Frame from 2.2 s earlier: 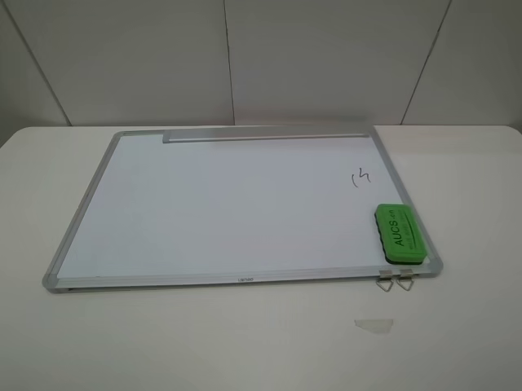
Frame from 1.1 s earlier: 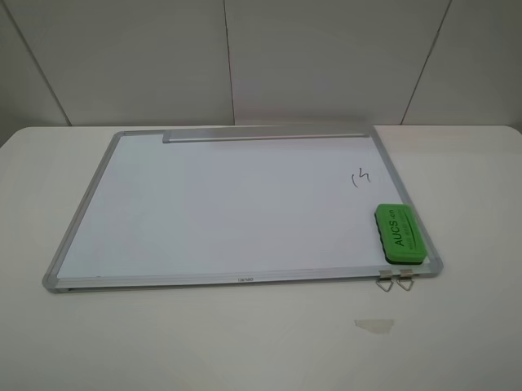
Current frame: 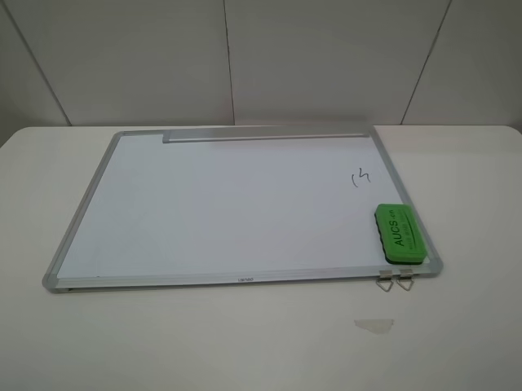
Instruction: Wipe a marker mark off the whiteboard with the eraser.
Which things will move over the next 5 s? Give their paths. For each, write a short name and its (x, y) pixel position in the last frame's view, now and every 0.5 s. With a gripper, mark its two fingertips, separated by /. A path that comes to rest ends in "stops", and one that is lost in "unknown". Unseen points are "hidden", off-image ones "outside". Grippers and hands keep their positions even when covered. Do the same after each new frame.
green whiteboard eraser: (400, 234) (400, 234) (400, 234) (400, 234) (400, 234) (400, 235) (401, 236) (388, 223) (368, 203) (360, 195) (378, 183)
black robot gripper: outside (431, 187)/(498, 197) (406, 208)/(466, 218) (386, 225)/(441, 228) (369, 237)/(424, 234) (374, 244)/(424, 241) (380, 249)/(425, 244) (369, 235)/(411, 228) (351, 215)/(389, 205) (343, 207)/(380, 197) (360, 193)/(397, 187)

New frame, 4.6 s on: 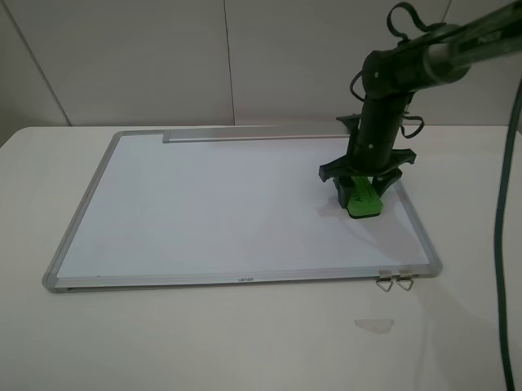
green whiteboard eraser: (360, 195) (380, 181) (368, 182) (363, 180) (364, 180) (374, 183) (389, 208) (380, 179) (372, 158) (404, 167) (405, 170)
black robot gripper: (343, 207)/(380, 196) (362, 191)/(399, 186) (351, 193)/(387, 184) (347, 192)/(383, 183) (348, 192)/(384, 183) (356, 195)/(393, 187) (370, 221)/(410, 214) (361, 191)/(399, 185) (353, 168)/(390, 164) (382, 180)/(426, 174) outside

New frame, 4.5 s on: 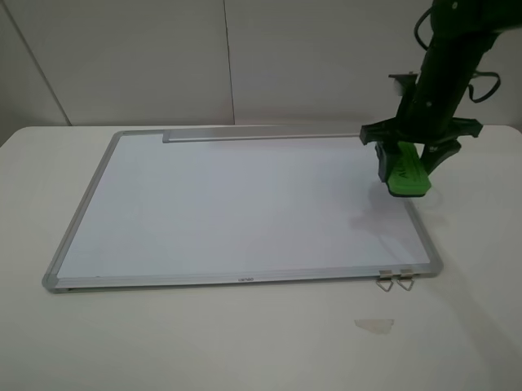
green whiteboard eraser: (405, 168) (405, 170) (405, 172) (405, 175) (405, 177) (405, 179) (405, 182) (405, 184) (405, 186) (405, 189) (404, 191)

